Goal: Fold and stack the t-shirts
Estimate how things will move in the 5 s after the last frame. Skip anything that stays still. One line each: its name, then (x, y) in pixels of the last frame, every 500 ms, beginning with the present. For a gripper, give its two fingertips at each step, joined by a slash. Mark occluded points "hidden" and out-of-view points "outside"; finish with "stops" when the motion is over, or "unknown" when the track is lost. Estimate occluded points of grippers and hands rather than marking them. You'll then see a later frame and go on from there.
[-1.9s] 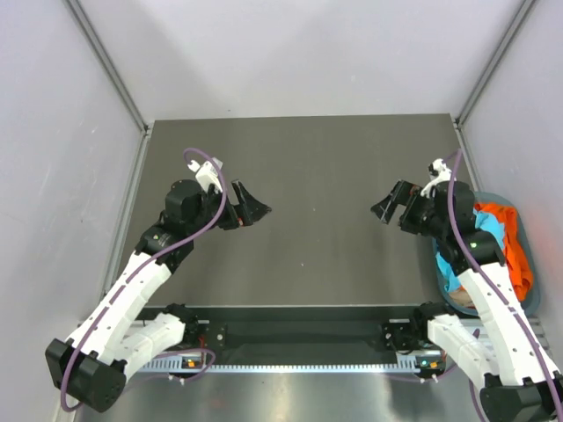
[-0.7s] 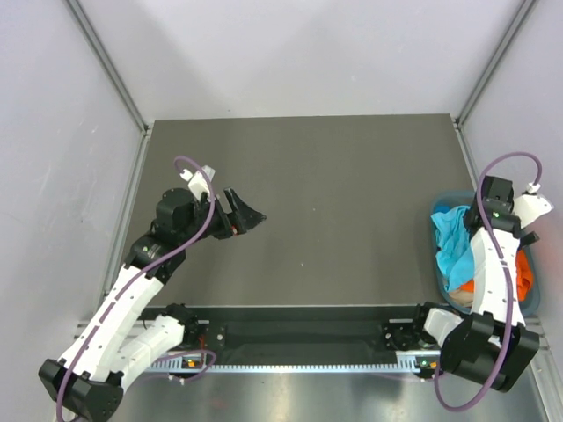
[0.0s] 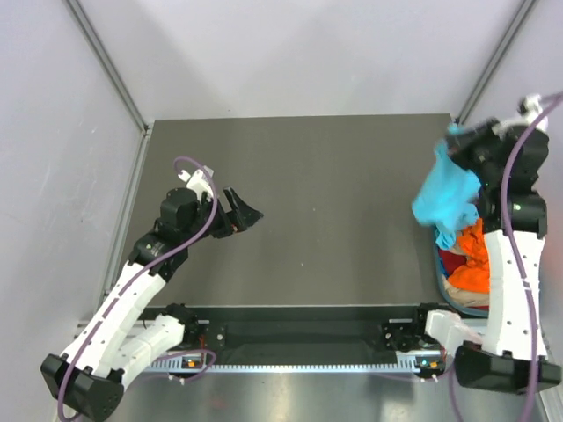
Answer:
turquoise t-shirt: (447, 192) (356, 189) (339, 211) (334, 217) (339, 211) (317, 188) (295, 199) (281, 206) stops
robot's left gripper: (241, 221)/(262, 214) (225, 218)/(248, 210) (248, 227)/(270, 218) (263, 231)/(282, 224) (276, 216)/(276, 216) (239, 118)/(239, 118) (224, 231)/(232, 228) (216, 205)/(231, 196) (218, 230)/(231, 221) (208, 234)/(222, 225) (216, 212)/(216, 212)
robot's right gripper: (448, 137)/(448, 137) (327, 174)/(331, 174) (340, 198)/(351, 200) (343, 218)/(352, 219) (344, 197)/(344, 197) (412, 86)/(412, 86) (345, 206)/(354, 207) (331, 208)/(341, 212) (328, 215)/(338, 215) (336, 215)/(336, 215) (344, 199)/(344, 199)

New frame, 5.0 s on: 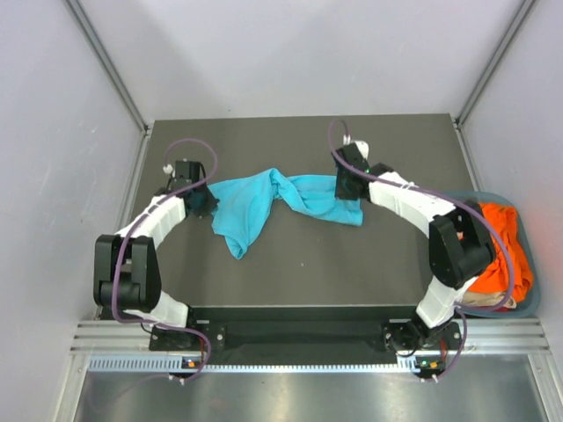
turquoise t-shirt: (281, 203) (278, 199) (278, 200) (278, 201) (283, 200) (289, 199) (289, 199) (291, 191) (298, 145) (298, 162) (297, 186)
robot's left gripper: (216, 208)/(216, 208) (218, 227)/(228, 220) (212, 229)/(223, 221) (220, 221)/(220, 221) (214, 155)/(215, 154) (200, 210)/(211, 199) (211, 222)/(222, 212) (222, 219)/(222, 219) (202, 104)/(202, 104) (199, 236)/(200, 235) (204, 204)/(215, 196)
robot's right gripper: (344, 194)/(344, 194) (359, 189)/(359, 189) (374, 190)/(374, 190) (372, 192)/(372, 192) (379, 145)/(379, 145) (378, 162)/(378, 162) (375, 164)/(375, 164) (376, 170)/(376, 170) (411, 99)/(411, 99) (394, 216)/(394, 216) (387, 243)/(387, 243)

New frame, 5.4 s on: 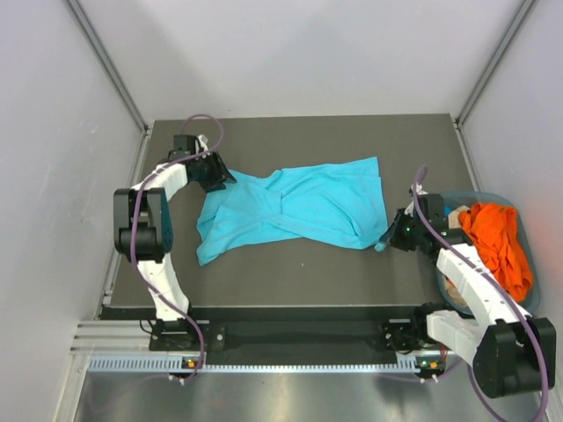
turquoise t-shirt: (296, 207) (296, 207) (296, 207) (296, 207) (296, 207) (296, 207) (295, 207) (294, 206) (290, 198) (293, 201) (302, 208)
robot's left gripper: (226, 187)/(235, 181) (231, 185)/(238, 182) (232, 180)/(237, 178) (233, 180)/(239, 178) (237, 180)/(241, 179) (239, 182)/(243, 181) (238, 182)/(243, 182) (238, 182)/(238, 182) (223, 146)/(223, 146) (213, 167)/(213, 167) (213, 218)/(213, 218)
robot's right gripper: (382, 239)/(382, 239) (379, 238)/(379, 238) (378, 237)/(378, 237) (379, 235)/(379, 235) (378, 235)/(378, 235) (378, 236)/(378, 236) (378, 233)/(378, 233) (379, 231)/(379, 231) (390, 219)/(390, 219) (392, 240)/(393, 240) (380, 260)/(387, 266)

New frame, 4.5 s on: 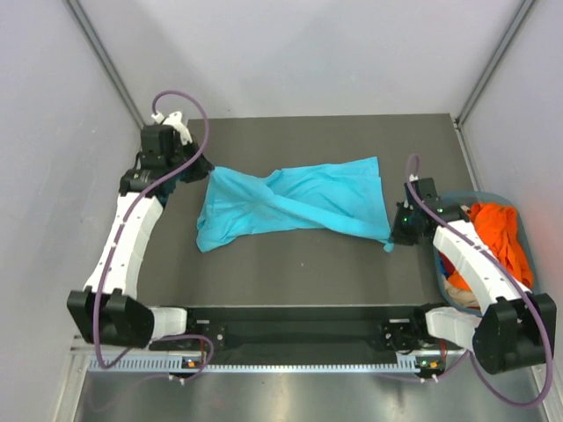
turquoise t-shirt: (293, 201) (302, 208) (302, 208) (304, 211) (304, 212) (304, 212) (301, 206) (286, 179) (305, 220) (296, 212) (293, 107)
robot's left gripper: (213, 167)/(213, 167) (213, 218)/(213, 218) (214, 222)/(214, 222) (215, 221)/(215, 221) (207, 217)/(207, 217) (208, 216)/(208, 216) (209, 213)/(209, 213) (168, 98)/(168, 98) (133, 110)/(133, 110) (206, 77)/(206, 77) (184, 39)/(184, 39)
robot's right gripper: (392, 240)/(393, 240) (380, 260)/(387, 266) (376, 265)/(380, 273) (385, 265)/(387, 273) (390, 263)/(393, 272) (390, 270)/(393, 278) (398, 265)/(398, 265) (466, 146)/(466, 146) (518, 159)/(518, 159) (397, 113)/(397, 113) (424, 54)/(424, 54)

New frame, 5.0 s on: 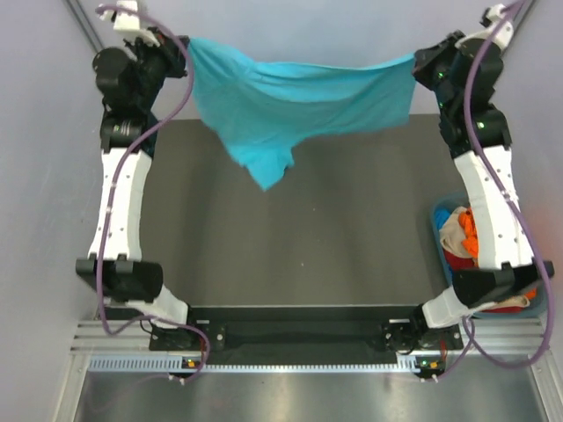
turquoise t-shirt: (293, 105) (300, 151) (299, 178) (298, 195) (299, 197) (298, 191) (297, 187) stops
robot's left gripper: (186, 37)/(186, 37) (199, 141)/(199, 141) (210, 226)/(210, 226) (201, 231)/(201, 231) (209, 234)/(209, 234) (217, 203)/(217, 203) (227, 183)/(227, 183) (223, 182)/(223, 182) (218, 178)/(218, 178) (214, 175)/(214, 175) (213, 178)/(213, 178)
robot's right gripper: (420, 53)/(420, 53) (409, 166)/(409, 166) (404, 244)/(404, 244) (412, 248)/(412, 248) (412, 248)/(412, 248) (407, 221)/(407, 221) (407, 212)/(407, 212) (400, 210)/(400, 210) (401, 206)/(401, 206) (401, 205)/(401, 205) (400, 196)/(400, 196)

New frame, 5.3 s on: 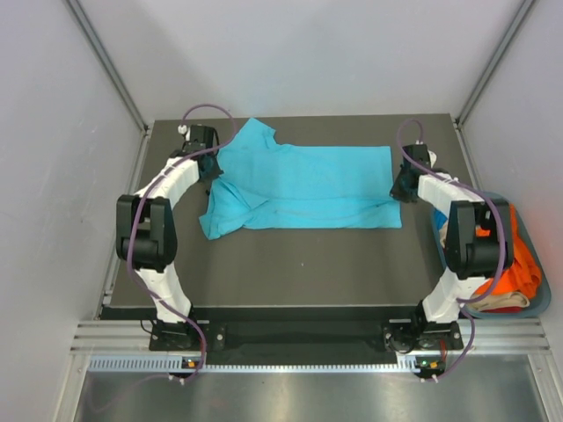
robot's left gripper: (212, 178)/(212, 178) (213, 176)/(213, 176) (199, 174)/(214, 168) (193, 205)/(209, 198) (183, 214)/(194, 205) (197, 225)/(206, 216) (197, 223)/(204, 214) (200, 220)/(200, 220) (200, 220)/(200, 220) (204, 223)/(212, 217) (201, 196)/(206, 192)
robot's right gripper: (398, 198)/(398, 198) (397, 196)/(399, 197) (395, 198)/(403, 202) (396, 221)/(403, 226) (410, 227)/(410, 227) (414, 225)/(415, 225) (411, 219)/(414, 220) stops

